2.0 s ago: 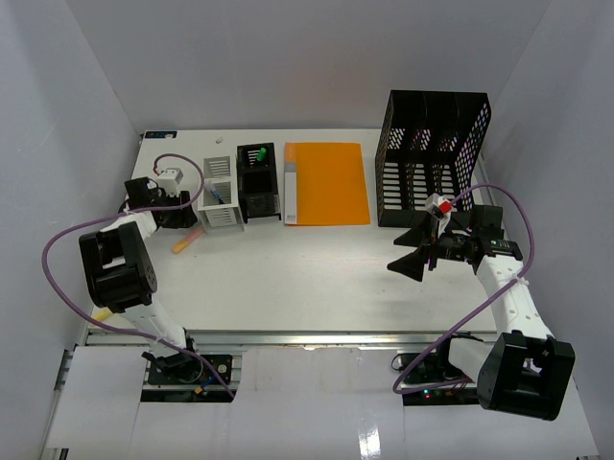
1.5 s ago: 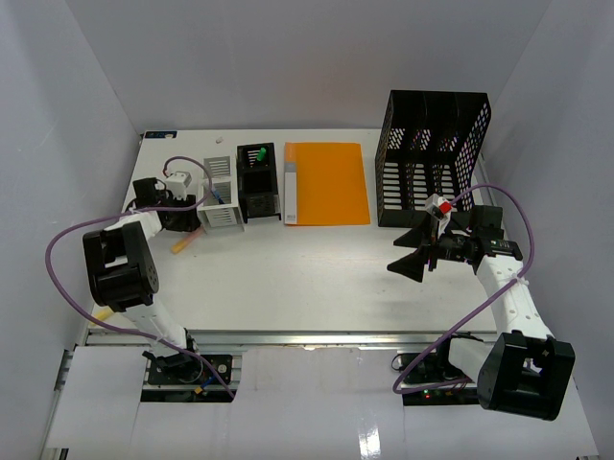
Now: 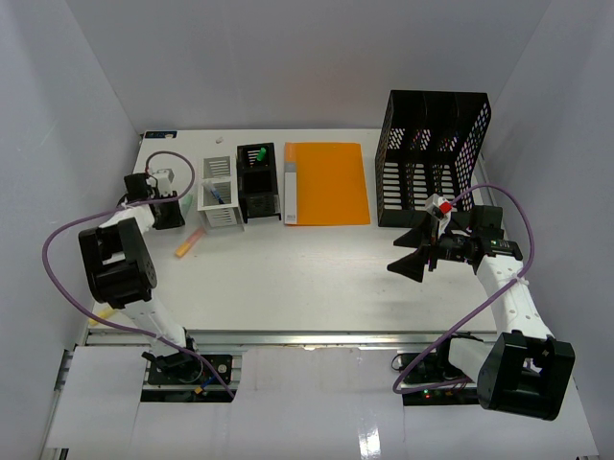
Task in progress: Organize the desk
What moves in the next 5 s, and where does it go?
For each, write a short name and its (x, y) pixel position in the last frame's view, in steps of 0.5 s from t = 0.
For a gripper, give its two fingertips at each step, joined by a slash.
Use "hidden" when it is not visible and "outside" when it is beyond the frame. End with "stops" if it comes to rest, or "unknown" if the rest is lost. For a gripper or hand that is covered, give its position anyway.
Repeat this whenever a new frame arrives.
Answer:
pale green highlighter: (185, 208) (176, 170) (227, 170) (329, 199) (344, 204) (344, 203) (325, 188) (264, 155) (223, 156) hidden (225, 167)
robot's left gripper: (175, 223)/(183, 222) (169, 196)/(176, 194) (228, 170)/(235, 171) (317, 218)/(322, 221) (331, 222)/(336, 226) (334, 222)/(339, 225) (307, 200)/(331, 213) (227, 201)/(258, 210) (201, 228)/(233, 227) (206, 234)/(237, 233) (205, 226)/(237, 225)
robot's right gripper: (387, 265)/(393, 242) (387, 265)/(393, 242) (377, 255)/(385, 237) (353, 186)/(370, 184) (345, 184)/(358, 187) (344, 188)/(348, 188) (329, 163)/(333, 163) (244, 142)/(248, 138) (213, 146)/(217, 141) (209, 169)/(226, 146) (286, 160)/(292, 128)

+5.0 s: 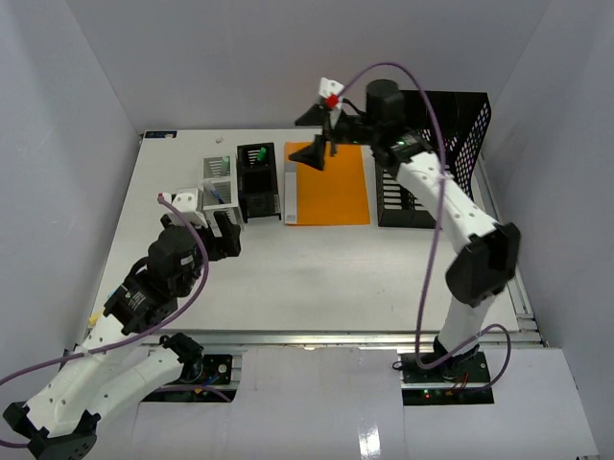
orange highlighter: hidden (190, 242) (190, 242) (190, 242) (189, 240) (187, 238) (167, 207) (168, 169) (206, 153) (216, 153) (217, 164)
robot's left gripper: (205, 226)/(237, 225) (157, 231)/(182, 220) (170, 246)/(193, 243) (174, 243)/(193, 244) (178, 236)/(196, 239) (185, 232)/(194, 234) (167, 231)/(174, 231) (166, 159)/(173, 158) (212, 145)/(217, 148) (219, 144)/(223, 146) (214, 145)/(225, 151)
robot's right gripper: (287, 161)/(292, 129) (359, 261)/(362, 234) (377, 260)/(381, 230) stops

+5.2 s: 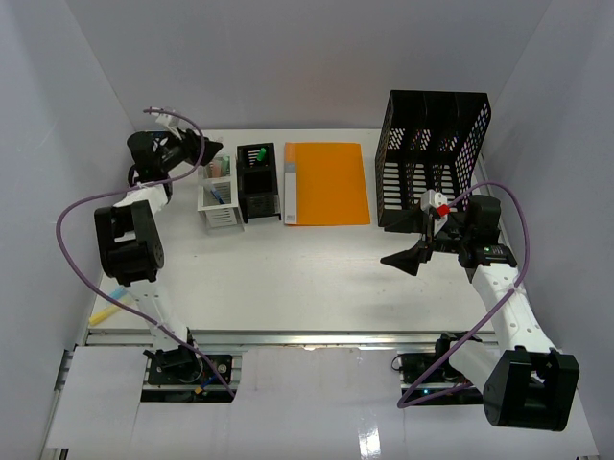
light blue highlighter: (127, 287) (127, 287) hidden hidden (129, 286) (129, 283) (142, 262) (169, 207) (186, 163) (218, 148) hidden
robot's left gripper: (208, 138)/(221, 143) (144, 176)/(164, 155) (148, 279)/(149, 251) (137, 298)/(133, 274) (133, 289)/(130, 270) (130, 282)/(129, 268) (135, 266)/(135, 259) (167, 219)/(171, 213) (196, 159)/(202, 158) (217, 151)/(223, 152) (215, 155)/(222, 156)

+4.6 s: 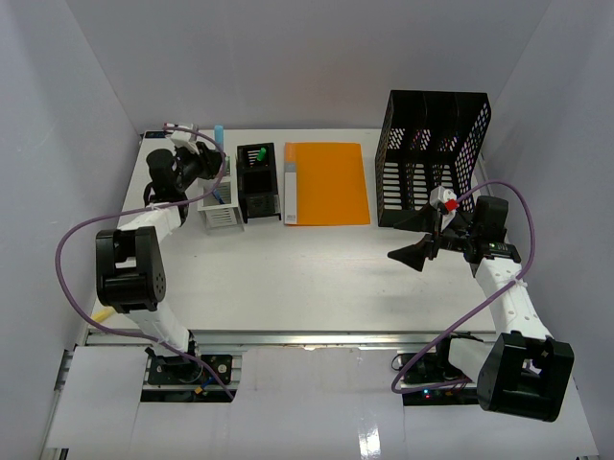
light blue highlighter: (220, 147) hidden hidden hidden hidden (210, 175) (210, 175) (210, 175) (210, 175) (210, 175) hidden
yellow highlighter: (110, 310) (110, 310) (110, 310) (110, 310) hidden hidden hidden hidden hidden (173, 223) (215, 158)
robot's left gripper: (218, 151)/(224, 153) (214, 154)/(221, 156) (211, 158)/(220, 160) (202, 151)/(219, 154) (132, 194)/(148, 168) (144, 308)/(144, 279) (125, 320)/(123, 294) (117, 315)/(113, 294) (117, 301)/(117, 295) (178, 224)/(181, 219) (209, 148)/(214, 149)

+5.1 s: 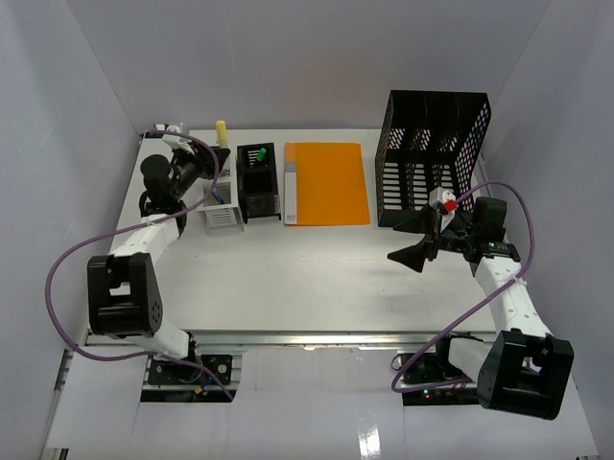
yellow highlighter: (224, 144) (221, 149) (220, 156) (219, 172) stops
robot's left gripper: (221, 148)/(226, 149) (221, 150)/(226, 151) (216, 155)/(221, 156) (209, 157)/(223, 159) (198, 135)/(217, 138) (208, 190)/(232, 195) (211, 227)/(235, 231) (208, 228)/(233, 232) stops
robot's right gripper: (387, 253)/(393, 227) (387, 254)/(393, 227) (387, 254)/(393, 227) (387, 254)/(393, 227) (387, 254)/(394, 227) (352, 265)/(361, 236) (299, 246)/(307, 216) (288, 232)/(294, 206) (289, 227)/(294, 206) (292, 227)/(297, 207) (291, 222)/(295, 206)

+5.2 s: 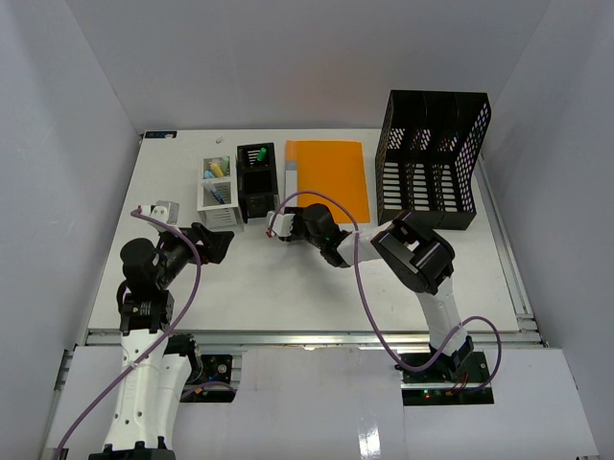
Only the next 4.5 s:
orange folder: (326, 182) (329, 177) (329, 177) (329, 177) (329, 177) (329, 178) (330, 180) (331, 190) (331, 195) (332, 196)
robot's left gripper: (206, 228)/(231, 232) (208, 229)/(233, 232) (231, 237)/(245, 237) (232, 236)/(246, 238) (230, 243)/(247, 247) (229, 244)/(247, 248) (229, 244)/(247, 249) (232, 244)/(248, 247) (240, 243)/(252, 241) (238, 247)/(253, 247)
robot's right gripper: (292, 221)/(295, 207) (299, 218)/(300, 217) (304, 212)/(305, 211) (291, 241)/(298, 213) (290, 196)/(311, 184) (285, 188)/(310, 182) (293, 199)/(314, 193) (301, 217)/(313, 214) (300, 220)/(314, 216) (295, 246)/(313, 226)

